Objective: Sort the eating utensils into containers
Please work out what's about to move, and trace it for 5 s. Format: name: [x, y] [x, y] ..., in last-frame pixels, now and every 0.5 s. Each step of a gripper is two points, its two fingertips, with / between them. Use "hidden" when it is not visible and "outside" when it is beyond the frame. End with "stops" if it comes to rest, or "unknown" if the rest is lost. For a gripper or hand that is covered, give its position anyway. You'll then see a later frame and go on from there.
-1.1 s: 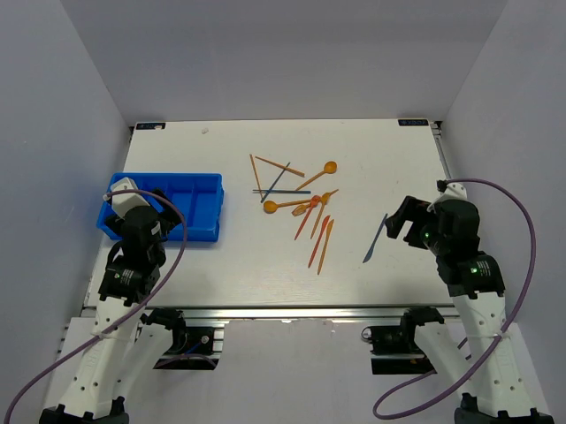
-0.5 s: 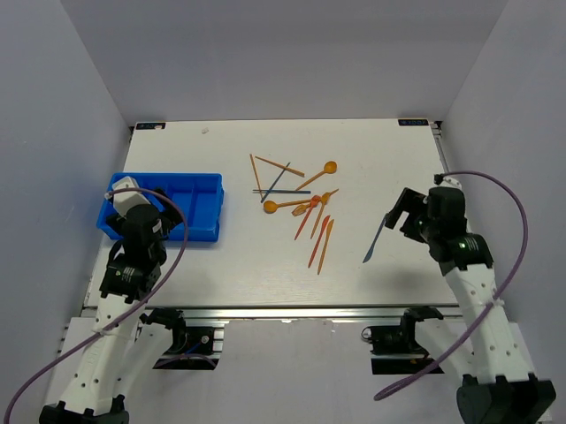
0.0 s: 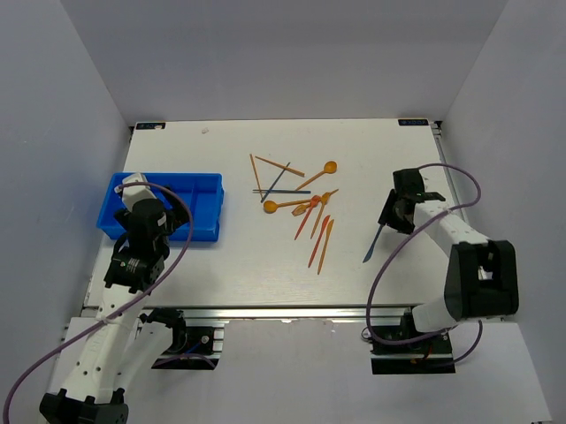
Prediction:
blue plastic knife: [375, 238] [377, 236] [349, 236] [295, 225] [274, 222] hidden hidden hidden hidden [205, 208] [205, 208]
robot's left gripper: [149, 217]/[178, 203] [149, 217]/[178, 203] [214, 211]/[236, 207] [274, 228]/[289, 233] [273, 227]/[283, 229] [274, 223]/[274, 223] [200, 187]/[200, 187] [202, 191]/[202, 191] [201, 195]/[205, 194] [183, 188]/[206, 183] [160, 210]/[189, 198]
robot's right gripper: [385, 224]/[399, 230] [383, 222]/[383, 222] [345, 217]/[345, 217] [292, 203]/[292, 203] [272, 205]/[272, 205] [264, 203]/[284, 205] [324, 182]/[349, 188] [319, 199]/[344, 201] [318, 203]/[343, 204] [314, 206]/[339, 207] [322, 213]/[336, 214]

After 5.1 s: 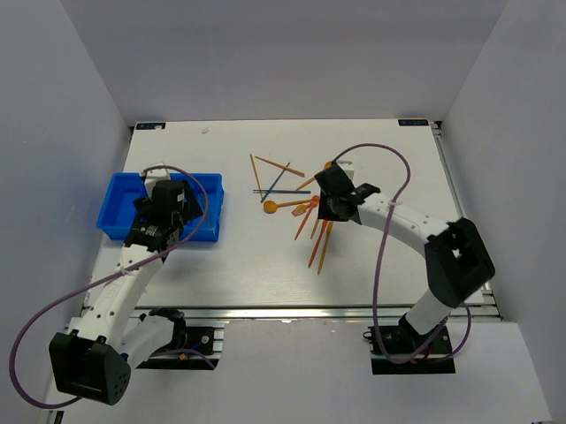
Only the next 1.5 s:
robot's left gripper: [161, 216]/[190, 204] [167, 217]/[196, 207] [171, 216]/[199, 207] [180, 215]/[208, 207]
robot's right gripper: [323, 214]/[334, 214] [318, 234]/[328, 235] [323, 250]/[331, 251] [326, 251]/[326, 251]

